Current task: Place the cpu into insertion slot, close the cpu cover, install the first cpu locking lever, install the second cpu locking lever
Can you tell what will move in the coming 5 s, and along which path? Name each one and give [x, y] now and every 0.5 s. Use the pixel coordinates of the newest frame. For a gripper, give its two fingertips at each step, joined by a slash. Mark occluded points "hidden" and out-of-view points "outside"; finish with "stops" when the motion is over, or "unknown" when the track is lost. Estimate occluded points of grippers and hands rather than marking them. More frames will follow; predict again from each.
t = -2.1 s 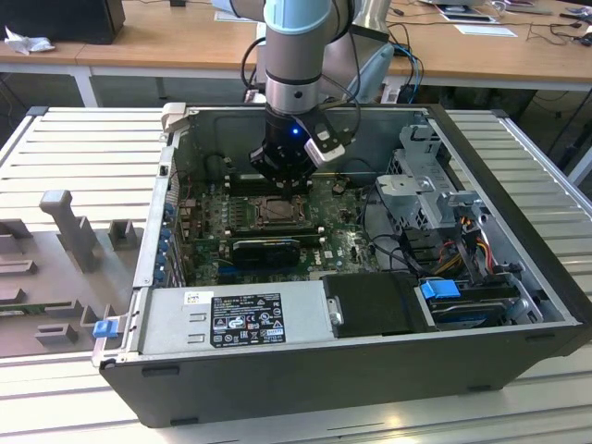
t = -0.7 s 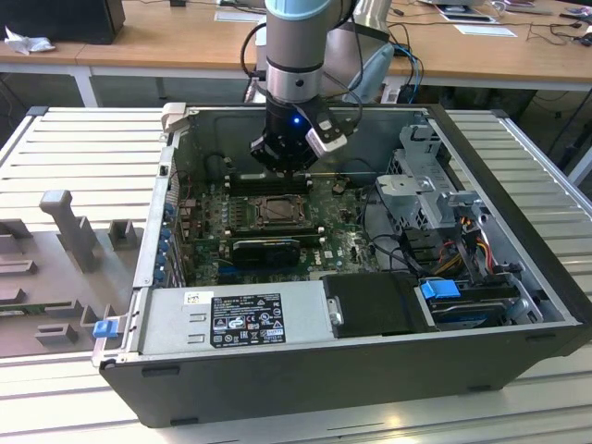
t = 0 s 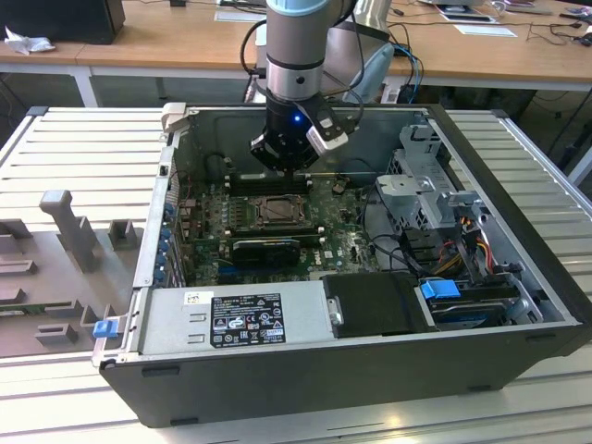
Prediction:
gripper: [288, 187]/[287, 187] [288, 187]/[287, 187] [288, 188]/[287, 188] [288, 191]/[288, 191] [289, 186]/[288, 186] [290, 189]/[289, 189] [291, 199]/[291, 199] [289, 208]/[289, 208] [286, 213]/[285, 213] [275, 220]/[275, 220] [267, 221]/[267, 221]

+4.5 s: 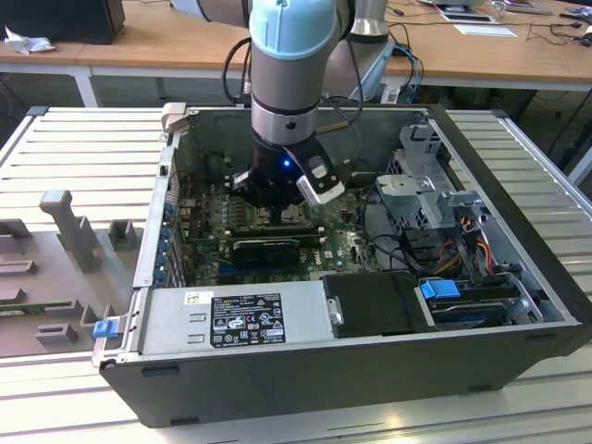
gripper: [275, 220]/[275, 220] [267, 221]/[267, 221] [263, 222]/[262, 222] [260, 223]/[260, 223] [258, 224]/[258, 224] [258, 226]/[258, 226] [257, 226]/[256, 226] [255, 226]/[254, 226] [255, 223]/[254, 223] [255, 222]/[254, 222] [255, 214]/[254, 214]

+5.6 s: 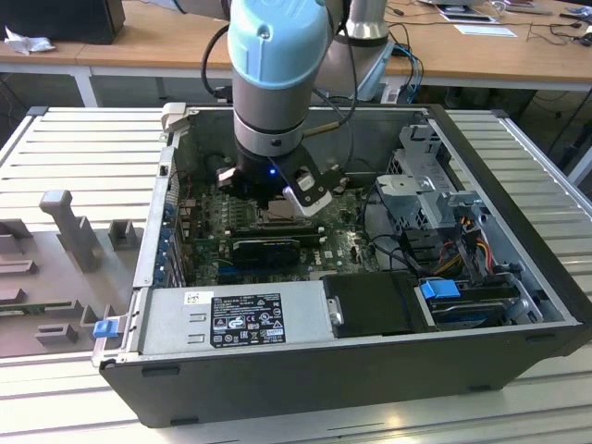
gripper: [263, 206]/[263, 206] [275, 203]/[275, 203] [276, 210]/[276, 210] [269, 215]/[268, 215] [266, 219]/[266, 219] [260, 224]/[260, 224] [257, 227]/[257, 227] [254, 228]/[254, 228] stops

